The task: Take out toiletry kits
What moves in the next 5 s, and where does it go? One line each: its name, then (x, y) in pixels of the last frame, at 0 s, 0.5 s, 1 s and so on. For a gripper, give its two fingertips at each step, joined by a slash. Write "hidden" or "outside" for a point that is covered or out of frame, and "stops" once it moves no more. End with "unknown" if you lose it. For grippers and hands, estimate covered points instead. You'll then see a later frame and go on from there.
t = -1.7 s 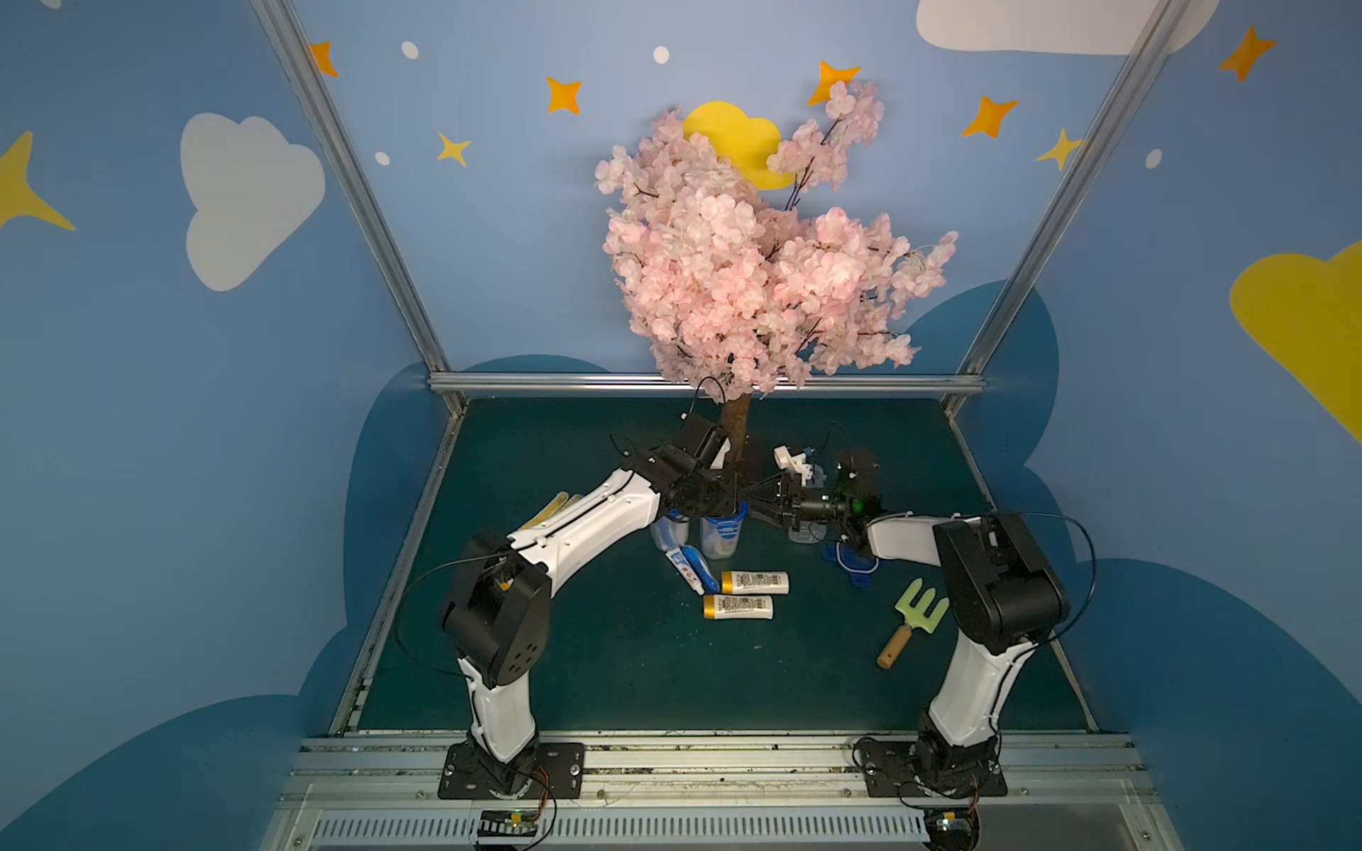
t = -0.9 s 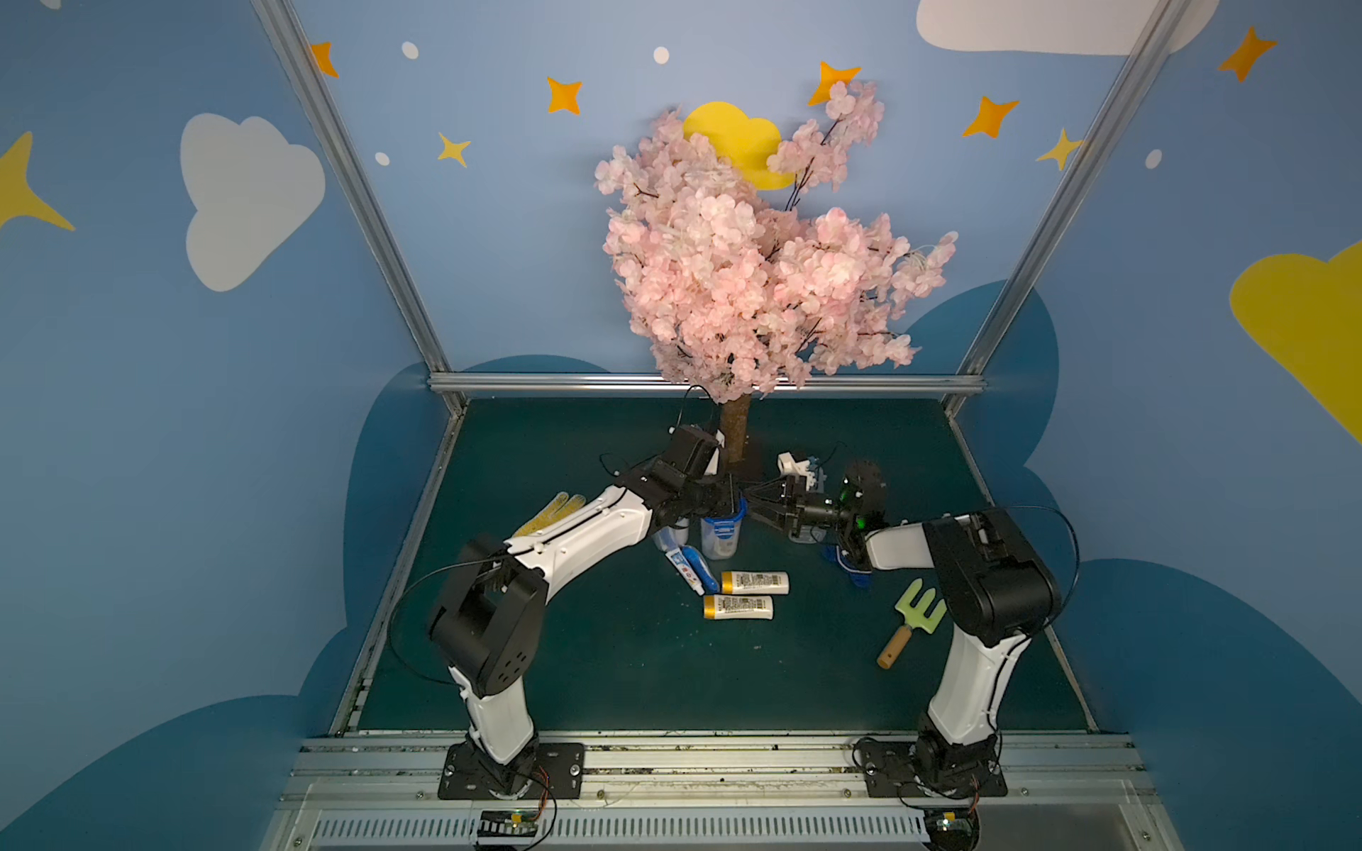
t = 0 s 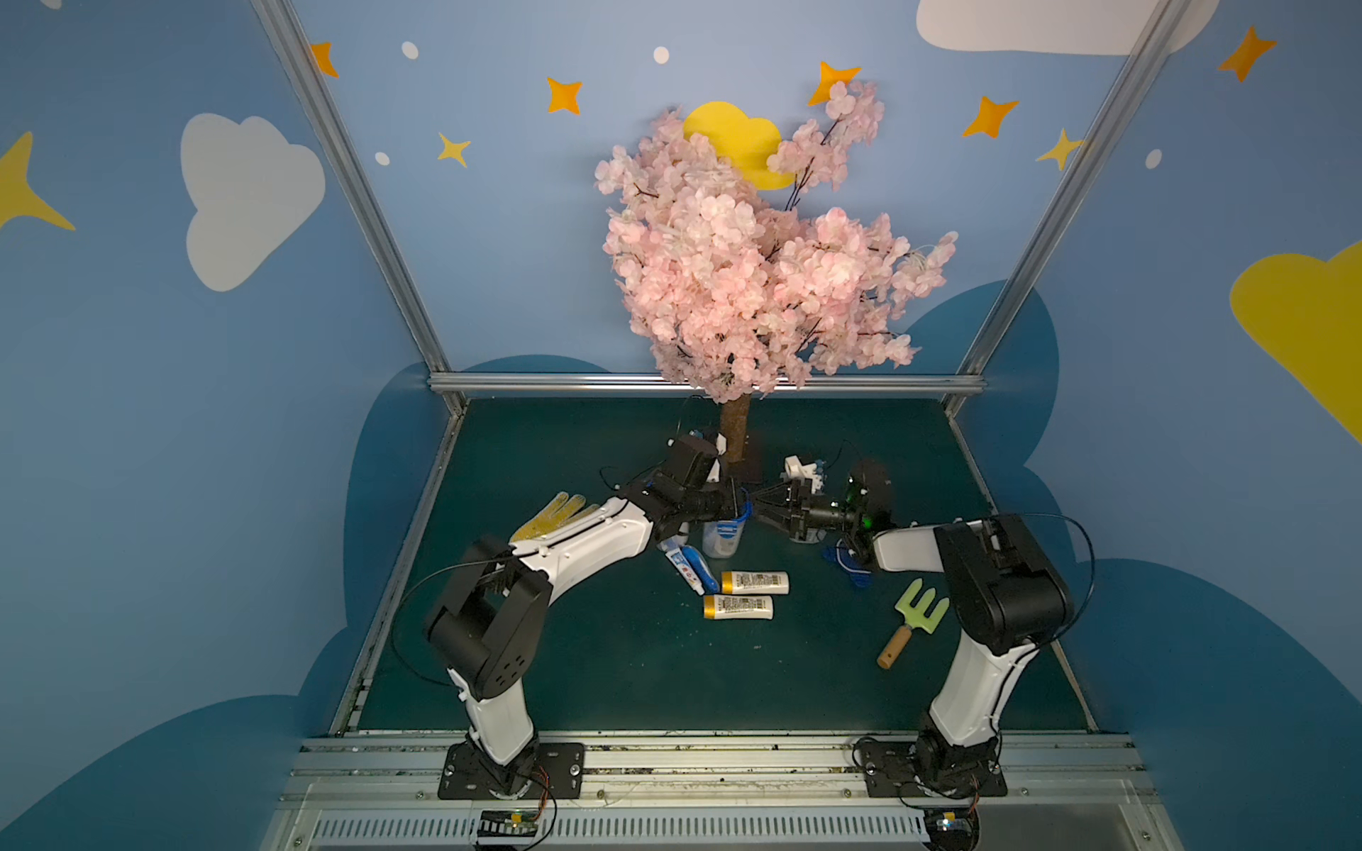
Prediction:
blue lid: (726, 506) (727, 505) (728, 504) (727, 504) (726, 504) (726, 503) (728, 500) (824, 561) (850, 594) (850, 608) (849, 620)
left gripper: (713, 519)/(741, 504) (713, 519)/(741, 504) (713, 520)/(741, 505) (713, 521)/(743, 506) (713, 521)/(743, 506) (711, 519)/(736, 499) (705, 510)/(712, 474) (693, 516)/(696, 476) (694, 523)/(696, 482) (702, 523)/(714, 489) (712, 523)/(736, 497)
right gripper: (749, 498)/(756, 515) (756, 481)/(760, 497) (763, 482)/(766, 494) (756, 499)/(763, 511) (748, 494)/(754, 507) (744, 490)/(750, 502) (743, 486)/(745, 495) (826, 544)/(828, 560) (837, 588)/(846, 602) (829, 588)/(839, 606) (821, 582)/(829, 606)

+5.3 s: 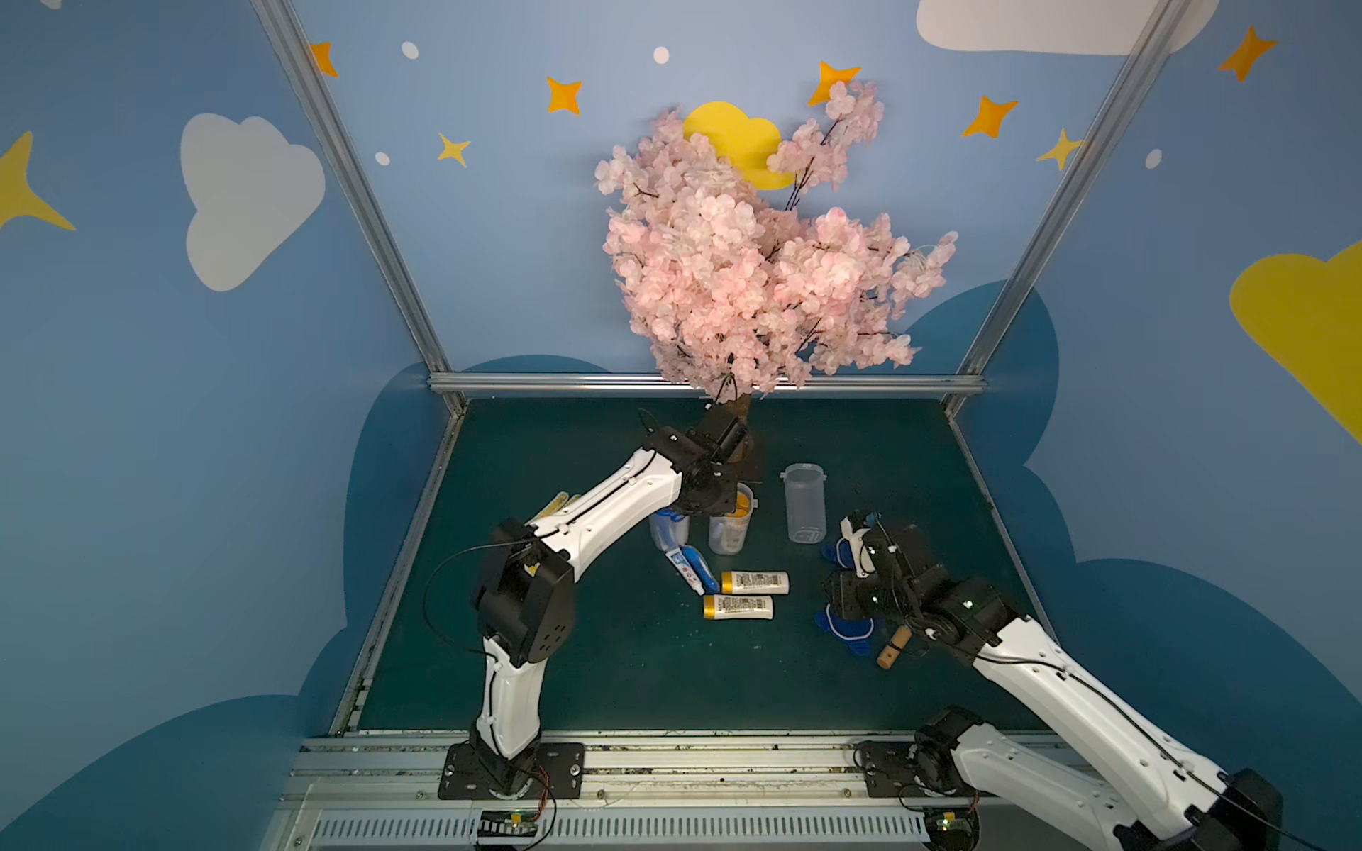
clear plastic cup: (730, 519) (734, 521) (743, 530) (748, 534) (750, 538) (751, 543) (761, 566) (777, 601) (779, 614) (786, 615) (806, 571)
white bottle with orange cap: (734, 521) (736, 523) (744, 534) (748, 540) (750, 544) (751, 549) (751, 565) (751, 588) (721, 584) (693, 574) (687, 574)
white bottle with orange cap: (734, 517) (736, 519) (745, 528) (752, 533) (755, 538) (756, 543) (757, 557) (761, 579) (731, 550) (710, 524) (709, 523)
small toothpaste tube: (683, 568) (683, 568) (683, 568) (683, 568) (683, 568) (683, 568) (683, 568) (683, 568) (674, 573) (662, 580) (658, 583)
left gripper: (717, 519)/(743, 494) (723, 523)/(745, 498) (719, 529)/(739, 504) (713, 536)/(730, 514) (710, 546)/(726, 528) (707, 554)/(724, 537) (692, 555)/(706, 534) (667, 554)/(678, 528) stops
right gripper: (828, 589)/(832, 617) (828, 579)/(832, 608) (802, 586)/(818, 616) (775, 579)/(790, 613) (755, 570)/(767, 606) (745, 564)/(759, 600) (747, 579)/(769, 597) (755, 608)/(787, 596) (753, 622)/(789, 597) (755, 623)/(794, 598) (777, 579)/(810, 555)

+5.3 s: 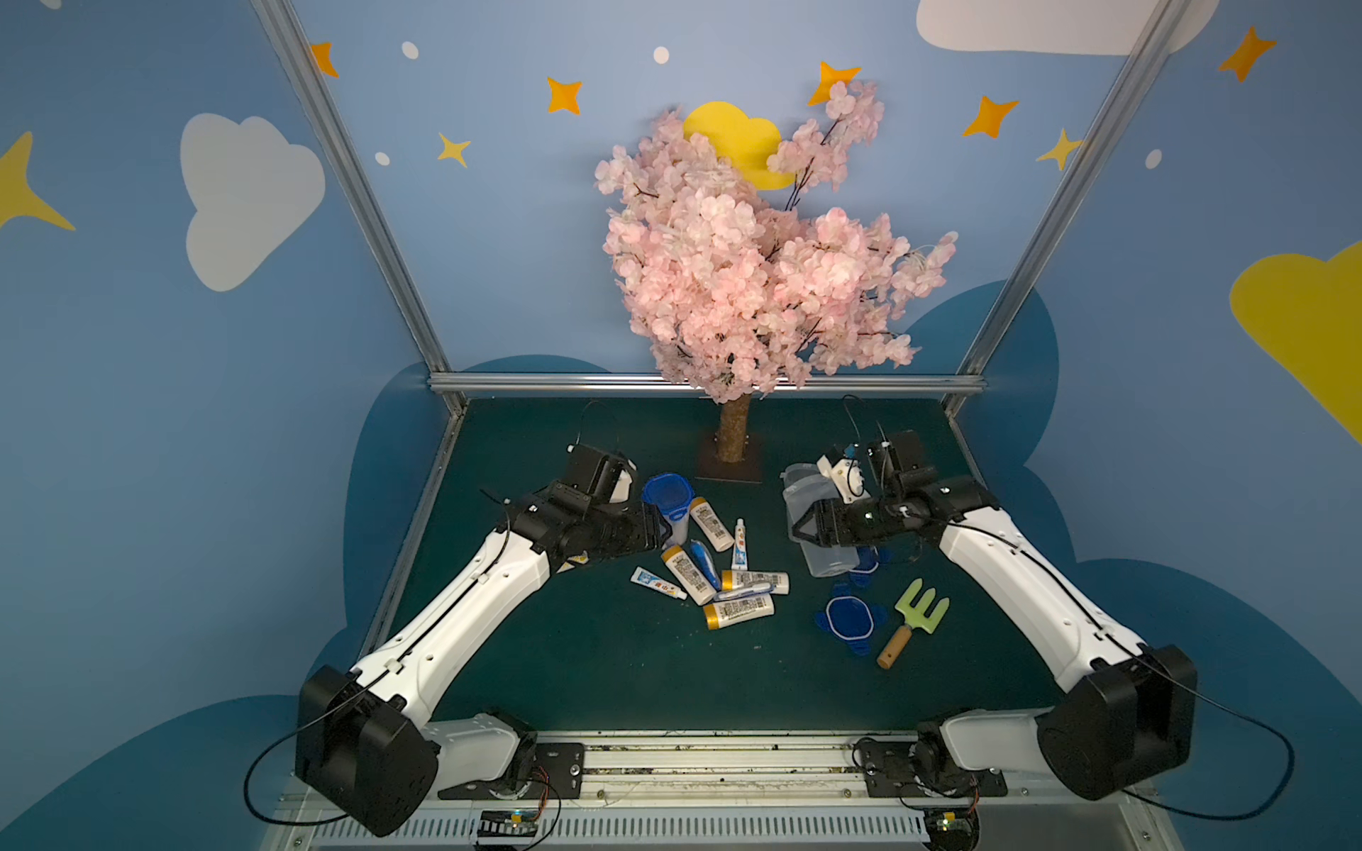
clear plastic cup: (819, 525) (785, 504) stops
left gripper: (662, 545)/(670, 519) (666, 538)/(673, 504) (660, 535)/(665, 500) (654, 531)/(658, 495) (643, 523)/(647, 484) (649, 528)/(654, 489) (658, 533)/(666, 496) (646, 536)/(655, 501) (626, 537)/(635, 506) (637, 525)/(650, 498) (647, 513)/(664, 489)
right gripper: (794, 534)/(819, 513) (764, 511)/(785, 491) (766, 504)/(785, 484) (768, 498)/(785, 477) (763, 494)/(778, 472) (730, 496)/(737, 474) (701, 491)/(705, 471) (694, 494)/(698, 474) (698, 504)/(700, 483) stops

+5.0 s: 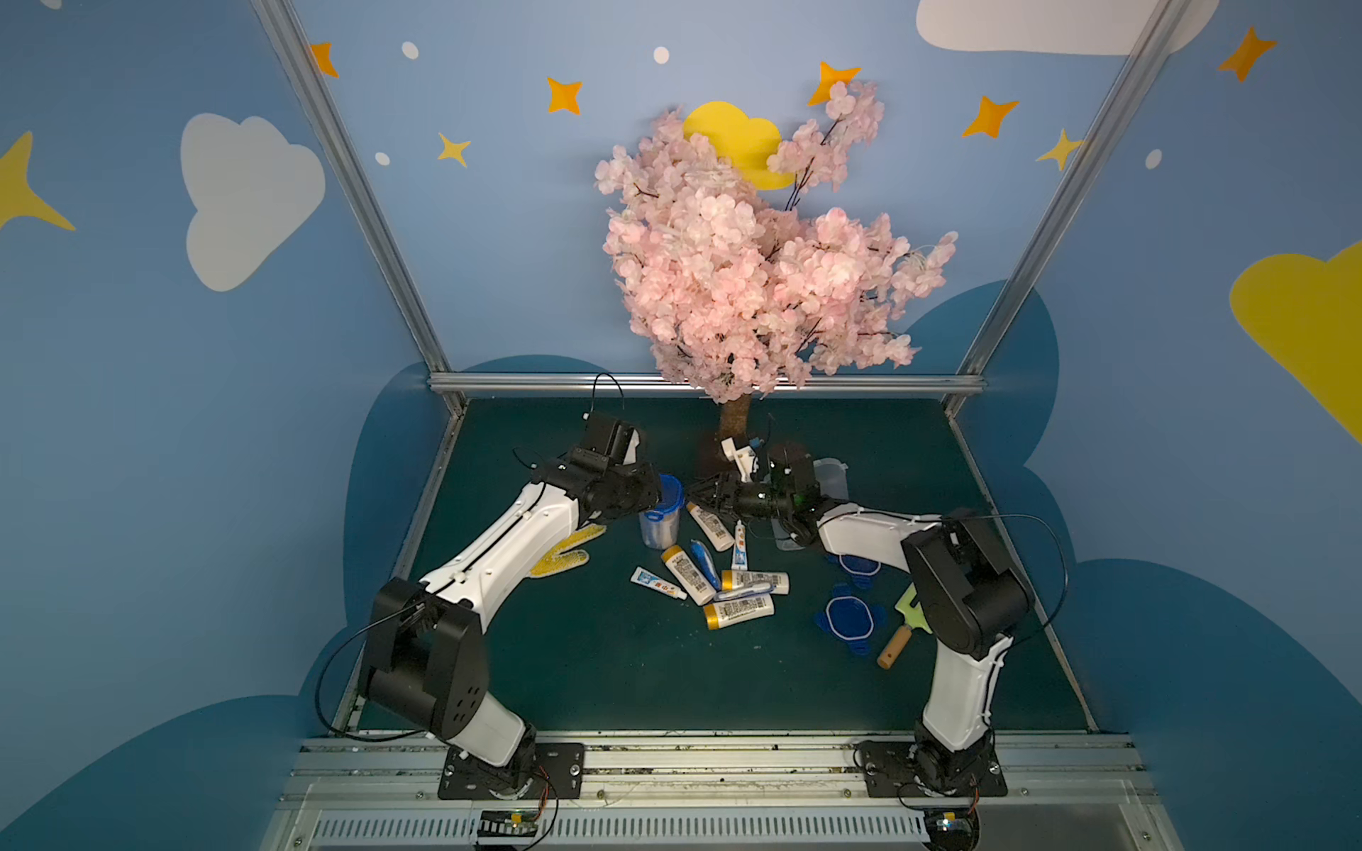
left gripper: (647, 513)/(664, 489) (649, 511)/(673, 491) (649, 511)/(673, 491) (649, 516)/(673, 492) (649, 517)/(673, 494) (656, 515)/(677, 490) (669, 512)/(685, 485) (681, 509)/(692, 480) (676, 536)/(687, 501) (651, 539)/(663, 506) (619, 533)/(630, 499)
right gripper: (689, 500)/(692, 485) (684, 503)/(686, 487) (679, 504)/(679, 488) (682, 504)/(682, 489) (684, 504)/(684, 489) (692, 502)/(692, 487) (704, 498)/(704, 482) (715, 494)/(715, 477) (710, 497)/(709, 478) (695, 511)/(691, 494) (673, 533)/(667, 514)

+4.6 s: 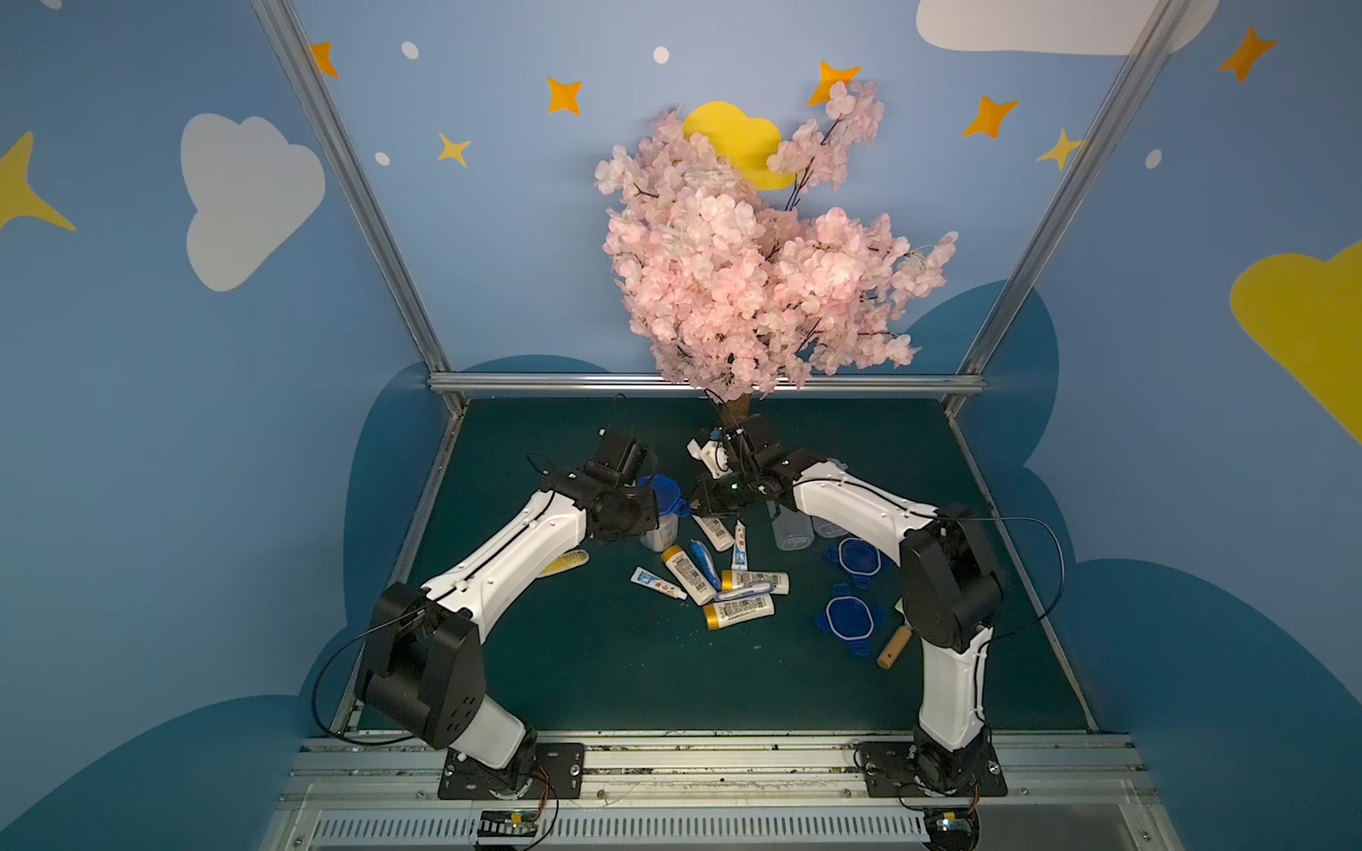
left gripper: (645, 538)/(658, 506) (617, 531)/(628, 498) (632, 525)/(650, 500) (637, 524)/(660, 502) stops
right gripper: (692, 515)/(687, 498) (670, 538)/(664, 519) (672, 534)/(667, 520) (675, 510)/(673, 497) stops

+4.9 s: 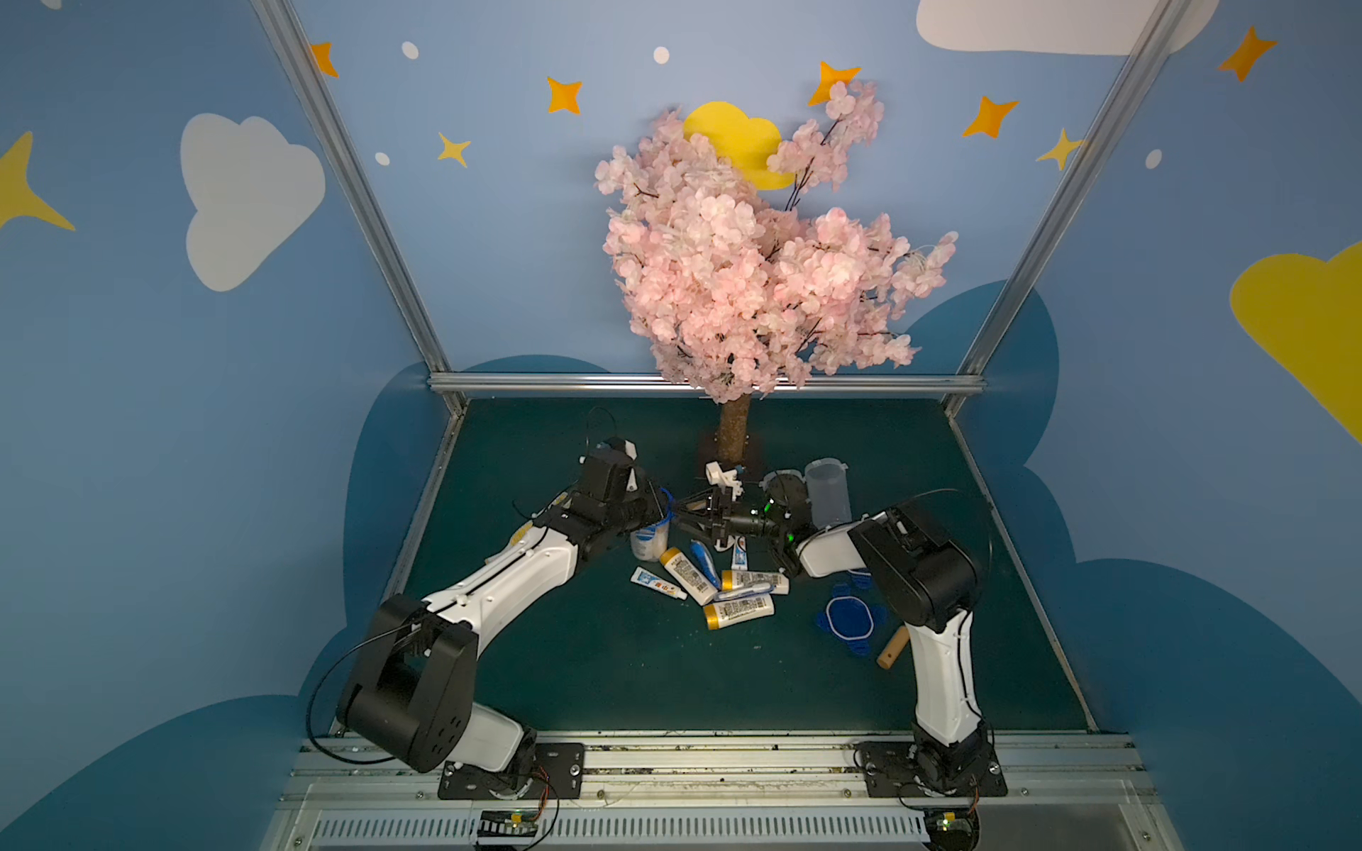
left gripper: (639, 530)/(662, 504) (641, 534)/(664, 508) (643, 536)/(660, 508) (661, 548)/(673, 517) (654, 567)/(666, 534) (620, 560)/(630, 527) (608, 552)/(617, 519) (636, 541)/(648, 513) (643, 536)/(662, 513) stops
right gripper: (675, 523)/(675, 506) (689, 485)/(687, 468) (689, 483)/(687, 468) (698, 491)/(695, 474) (688, 506)/(682, 488) (681, 533)/(672, 514) (670, 553)/(660, 533) (680, 546)/(672, 528) (698, 525)/(694, 513) (682, 502)/(680, 489) (669, 505)/(667, 490)

